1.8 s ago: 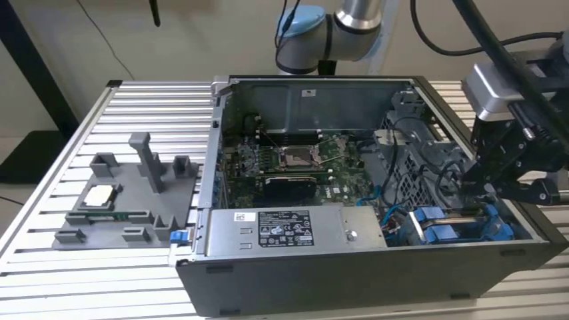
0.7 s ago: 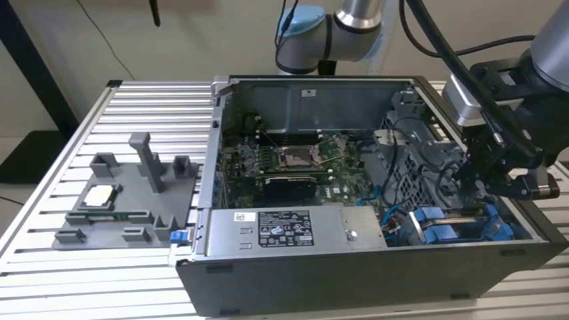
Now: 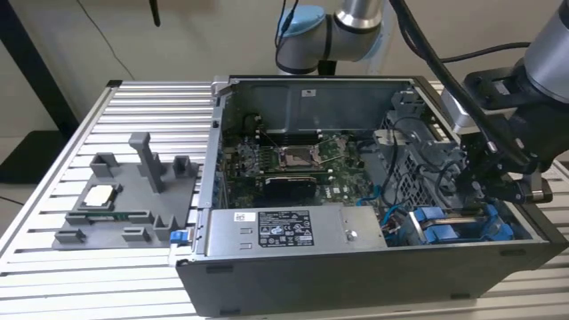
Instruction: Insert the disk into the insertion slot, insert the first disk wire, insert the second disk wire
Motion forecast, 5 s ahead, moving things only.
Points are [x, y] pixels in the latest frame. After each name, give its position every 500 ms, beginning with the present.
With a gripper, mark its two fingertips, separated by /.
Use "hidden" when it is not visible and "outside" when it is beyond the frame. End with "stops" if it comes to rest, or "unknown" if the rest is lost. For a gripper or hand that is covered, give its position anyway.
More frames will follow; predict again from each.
gripper: [465, 183]/[467, 188] [464, 186]/[466, 190] [467, 189]/[469, 193] [464, 192]/[466, 196] [463, 193]/[465, 197] [464, 193]/[466, 197] [464, 193]/[466, 197] [465, 194]/[467, 198] [465, 196]/[466, 200] stops

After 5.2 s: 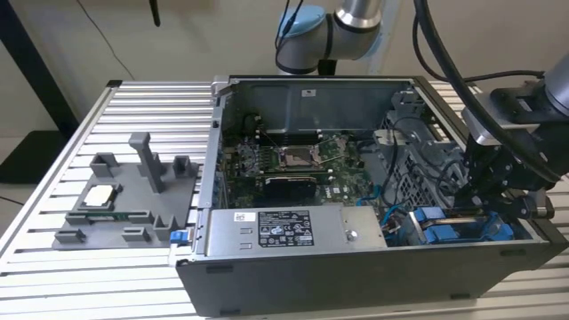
gripper: [463, 199]/[465, 203] [463, 200]/[465, 204] [463, 201]/[465, 205] [464, 200]/[466, 204] [468, 196]/[470, 200] [468, 197]/[470, 200] [468, 198]/[470, 202] [468, 200]/[470, 203] [467, 200]/[469, 204] [468, 196]/[470, 200] [470, 189]/[472, 193]

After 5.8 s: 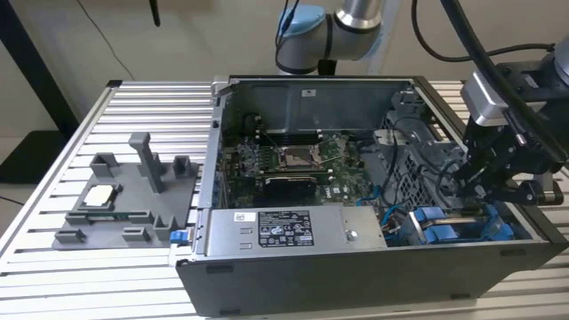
gripper: [461, 178]/[468, 192] [459, 177]/[465, 191] [460, 177]/[463, 184] [460, 179]/[462, 185] [462, 181]/[463, 186] [465, 187]/[466, 191] [461, 193]/[463, 197] stops

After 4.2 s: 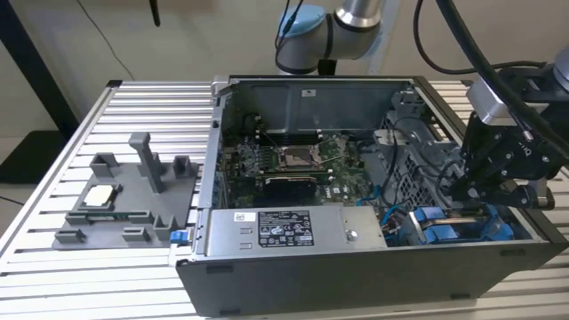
gripper: [458, 193]/[460, 197] [460, 194]/[461, 198] [461, 196]/[463, 200] [460, 198]/[462, 202] [458, 201]/[460, 206] [459, 202]/[461, 206] [460, 203]/[461, 207] [459, 203]/[461, 207] [461, 195]/[466, 205] [467, 187]/[472, 197] [468, 186]/[473, 196]

